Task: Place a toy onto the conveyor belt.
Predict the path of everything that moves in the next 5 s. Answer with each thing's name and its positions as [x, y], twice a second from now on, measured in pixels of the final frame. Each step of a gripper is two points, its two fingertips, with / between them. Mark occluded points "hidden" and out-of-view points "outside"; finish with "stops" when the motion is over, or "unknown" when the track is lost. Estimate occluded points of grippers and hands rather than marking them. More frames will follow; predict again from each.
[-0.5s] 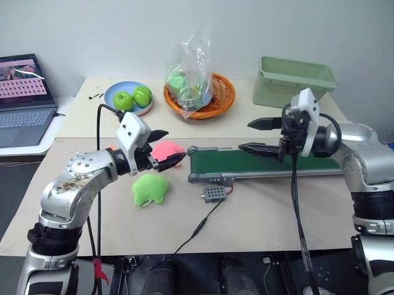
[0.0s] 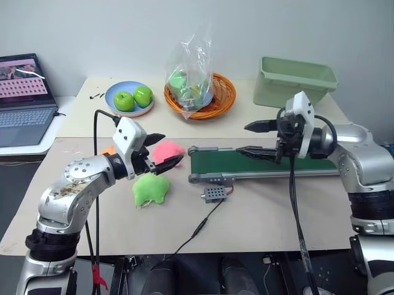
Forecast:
orange plush toy: [113, 160] [113, 160] [113, 160] [113, 160] [113, 160] [127, 152] [188, 114] [212, 141] [214, 157] [235, 160] [267, 160]
left gripper: [166, 136]/[184, 155] [133, 150]/[142, 169] [101, 163]/[101, 182] [100, 162]/[102, 181] [105, 155]/[108, 175] [122, 154]/[121, 160] [181, 120]/[181, 124] [209, 141]/[206, 144] [212, 157]/[209, 161] [213, 146]/[204, 170] [197, 141]/[198, 163]
right gripper: [244, 128]/[235, 149] [240, 129]/[232, 151] [236, 131]/[228, 152] [240, 130]/[232, 152] [244, 129]/[236, 152] [247, 128]/[238, 150] [245, 127]/[237, 149] [249, 127]/[239, 150] [253, 126]/[243, 148] [254, 126]/[243, 148] [250, 124]/[240, 146]

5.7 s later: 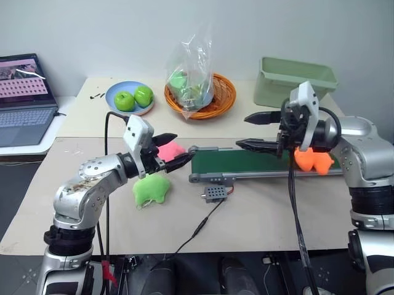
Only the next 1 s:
left gripper: [177, 135]/[196, 153] [177, 132]/[195, 148] [175, 127]/[193, 143]

